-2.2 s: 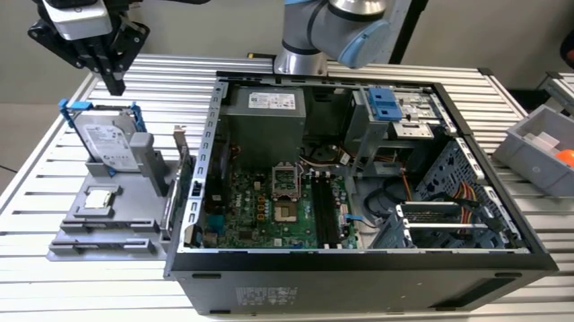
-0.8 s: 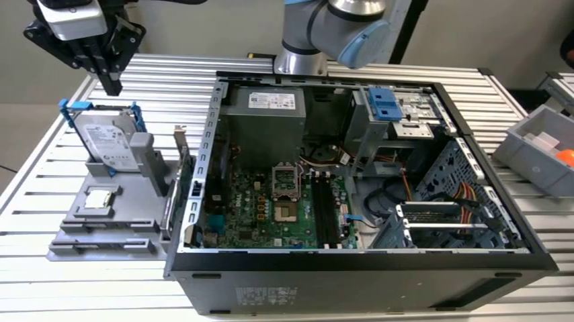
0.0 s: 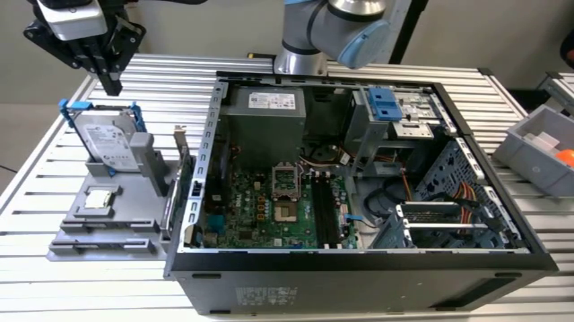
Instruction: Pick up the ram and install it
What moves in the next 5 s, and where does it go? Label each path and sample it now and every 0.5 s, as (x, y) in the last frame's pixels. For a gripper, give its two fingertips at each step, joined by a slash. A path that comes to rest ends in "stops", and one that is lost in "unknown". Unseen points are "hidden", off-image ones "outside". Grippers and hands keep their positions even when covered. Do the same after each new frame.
gripper: (116, 91)/(116, 91) (116, 91)/(116, 91) (116, 91)/(116, 91) (116, 91)/(116, 91) (114, 91)/(114, 91) (110, 94)/(110, 94) (106, 103)/(106, 103) (103, 109)/(103, 109) (101, 115)/(101, 115) (99, 118)/(99, 118) (95, 123)/(95, 123)

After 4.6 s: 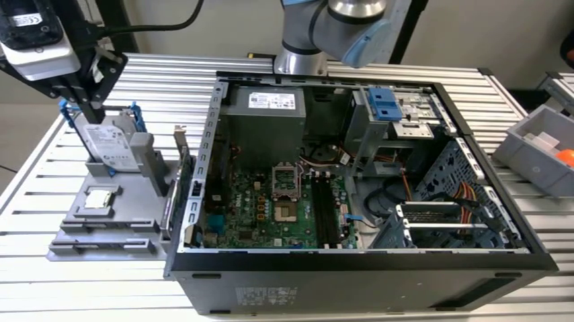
gripper: (98, 119)/(98, 119) (94, 124)/(94, 124) (91, 128)/(91, 128) (89, 134)/(89, 134) (88, 139)/(88, 139) (86, 145)/(86, 145) (84, 150)/(84, 150) (81, 154)/(81, 154) (80, 156)/(80, 156) stops

